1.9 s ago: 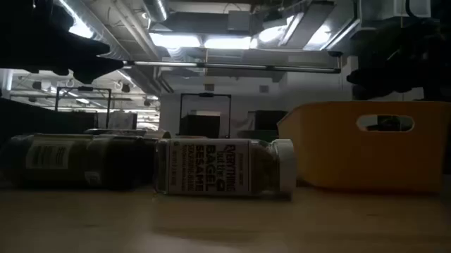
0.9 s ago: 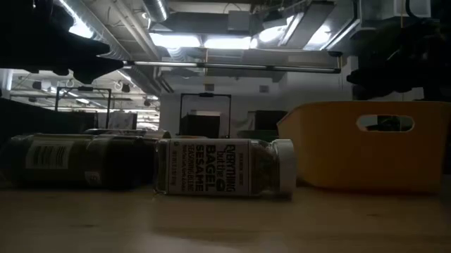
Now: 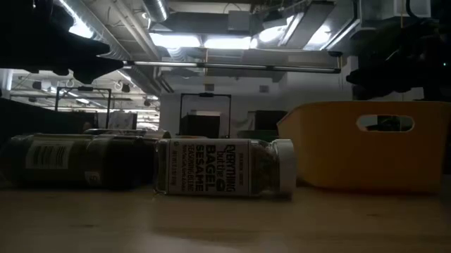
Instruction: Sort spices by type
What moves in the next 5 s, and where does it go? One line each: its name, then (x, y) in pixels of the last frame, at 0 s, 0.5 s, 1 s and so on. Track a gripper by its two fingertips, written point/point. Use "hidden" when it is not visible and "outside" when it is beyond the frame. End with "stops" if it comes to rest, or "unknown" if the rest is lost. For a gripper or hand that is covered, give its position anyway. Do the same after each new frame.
robot's right gripper: (350, 76)/(346, 80) (349, 68)/(346, 73) (351, 43)/(346, 53) (347, 38)/(339, 56) (305, 48)/(303, 60) (258, 79)/(258, 87) (244, 119)/(244, 124) (244, 139)/(244, 143) (244, 155)/(243, 156) (240, 156)/(240, 158) (240, 156)/(240, 158)

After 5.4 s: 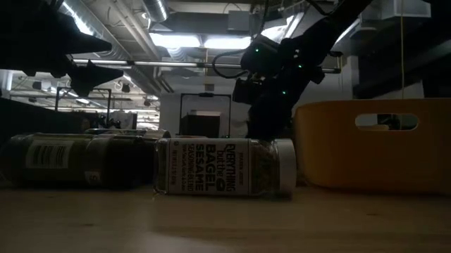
pale olive spice jar with dark cap: hidden (213, 115) (205, 103) (195, 87) (190, 78) (190, 79) (191, 84) (192, 88) (202, 96) (210, 103) (205, 106)
robot's left gripper: (122, 73)/(111, 49) (122, 74)/(111, 48) (122, 62)/(124, 39) (141, 68)/(146, 46) (169, 70)/(181, 52) (164, 83)/(178, 68) (160, 93)/(175, 80) (158, 98)/(173, 85) (158, 98)/(173, 85) (158, 98)/(174, 85) (163, 106)/(180, 94)
robot's right gripper: (242, 155)/(241, 157) (237, 122)/(235, 122) (219, 83)/(219, 81) (211, 81)/(212, 78) (209, 81)/(210, 79) (208, 80)/(209, 79) (208, 79)/(209, 79) (207, 78)/(209, 79) (213, 84)/(215, 81) (225, 99)/(226, 97) (218, 94)/(219, 93)

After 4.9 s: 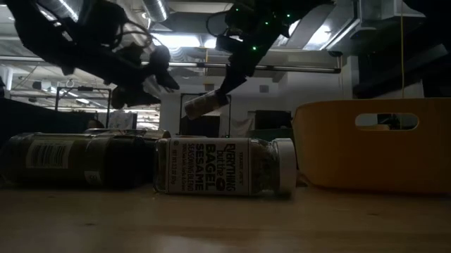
pale olive spice jar with dark cap: (206, 104) (201, 114) (199, 123) (198, 122) (197, 122) (196, 123) (198, 125) (200, 127) (200, 127) (199, 128) (196, 129)
robot's left gripper: (162, 102)/(180, 89) (169, 112)/(187, 101) (162, 119)/(181, 110) (161, 126)/(180, 117) (160, 129)/(179, 121) (161, 130)/(180, 121) (161, 130)/(180, 121) (161, 130)/(180, 121) (161, 130)/(180, 121) (162, 129)/(181, 120) (167, 125)/(185, 117)
robot's right gripper: (219, 95)/(221, 94) (213, 106)/(215, 104) (213, 114)/(214, 112) (209, 112)/(211, 110) (208, 110)/(209, 109) (206, 109)/(208, 109) (207, 112)/(209, 111) stops

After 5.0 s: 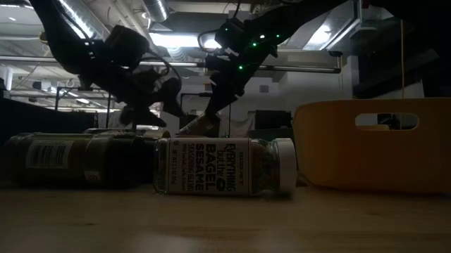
robot's left gripper: (167, 125)/(185, 117) (163, 128)/(181, 121) (166, 116)/(183, 107) (181, 95)/(192, 82) (183, 71)/(184, 51) (177, 76)/(175, 54) (173, 85)/(171, 65) (173, 85)/(171, 65) (173, 84)/(172, 64) (169, 45)/(165, 20) (166, 53)/(163, 31)
robot's right gripper: (207, 113)/(213, 112) (206, 112)/(213, 112) (211, 100)/(218, 98) (231, 70)/(236, 72) (233, 64)/(232, 74) (227, 127)/(227, 131) (220, 161)/(220, 162) (221, 161)/(221, 161) (215, 105)/(214, 109) (190, 95)/(194, 97) (181, 127)/(185, 126)

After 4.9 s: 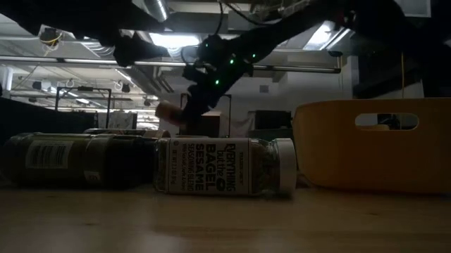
dark green spice jar with barcode: (73, 161) (73, 161) (73, 161) (73, 161) (73, 161) (73, 161) (73, 161) (54, 167) (46, 171) stops
spice jar with cream label and black lid: (125, 153) (125, 153) (125, 153) (125, 153) (125, 153) (125, 153) (124, 153) (104, 157) (96, 158) stops
robot's left gripper: (167, 51)/(164, 29) (165, 56)/(163, 35) (165, 56)/(163, 35) (166, 61)/(165, 42) (173, 89)/(173, 81) (158, 126)/(158, 128) (154, 144)/(150, 151) (151, 153)/(147, 160) (155, 139)/(153, 143) (166, 115)/(166, 115) (150, 119)/(148, 116)
robot's right gripper: (180, 121)/(184, 120) (180, 129)/(184, 127) (183, 130)/(189, 127) (205, 85)/(209, 86) (228, 12)/(227, 21) outside/(263, 13) (298, 43)/(288, 51) (305, 107)/(296, 108) (267, 74)/(260, 88) (269, 72)/(261, 88) (271, 74)/(263, 90)

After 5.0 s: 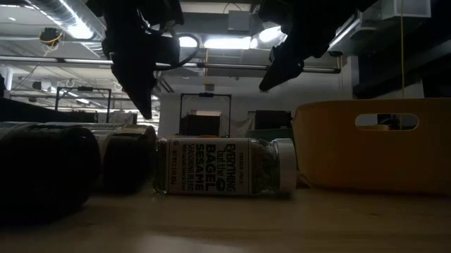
brown spice jar with light cap: hidden hidden hidden hidden hidden hidden hidden (179, 109) (184, 121) hidden hidden
robot's left gripper: (150, 119)/(148, 116) (143, 134)/(137, 133) (142, 149)/(136, 151) (145, 150)/(138, 153) (143, 155)/(137, 157) (140, 157)/(136, 158) (139, 156)/(137, 157) (162, 122)/(160, 120) (179, 119)/(176, 121) (177, 144)/(173, 148) (177, 148)/(174, 153)
robot's right gripper: (271, 74)/(263, 90) (273, 73)/(264, 89) (273, 73)/(264, 89) (273, 73)/(263, 89) (273, 72)/(263, 89) (273, 73)/(263, 89) (285, 55)/(274, 73) (308, 49)/(298, 62) (296, 66)/(286, 79) (284, 80)/(276, 91) (282, 79)/(274, 90)

